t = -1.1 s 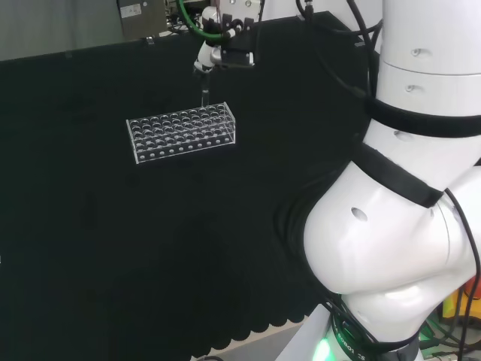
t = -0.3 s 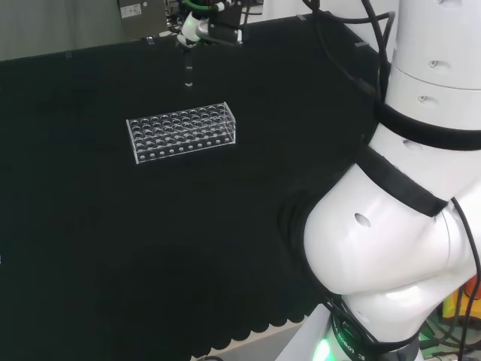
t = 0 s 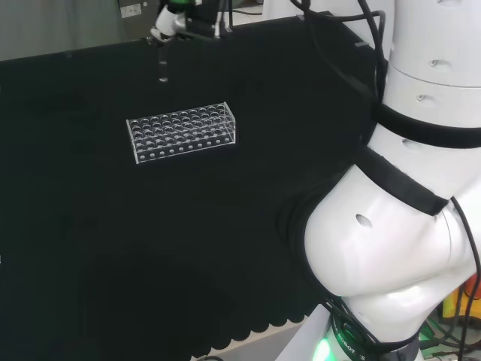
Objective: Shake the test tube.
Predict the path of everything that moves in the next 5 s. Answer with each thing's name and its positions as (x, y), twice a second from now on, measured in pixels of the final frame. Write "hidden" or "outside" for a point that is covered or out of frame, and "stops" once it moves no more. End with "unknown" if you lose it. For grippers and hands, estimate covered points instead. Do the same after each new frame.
clear glass test tube: (163, 59) (129, 57) (175, 57) (211, 53) (248, 50) (228, 55) (180, 62) (172, 66) (223, 64) (251, 59) (237, 57)
robot's hand: (160, 39) (125, 34) (171, 36) (242, 34) (272, 30) (231, 35) (161, 42) (162, 47) (218, 47) (262, 39) (234, 39)

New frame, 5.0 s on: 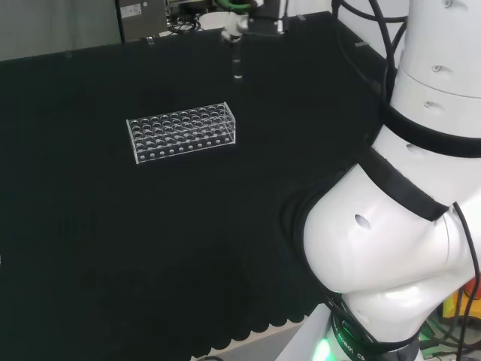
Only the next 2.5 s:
clear glass test tube: (237, 57) (202, 59) (168, 61) (199, 60) (242, 59) (247, 61)
robot's hand: (234, 39) (173, 40) (150, 42) (192, 41) (245, 42) (239, 45)

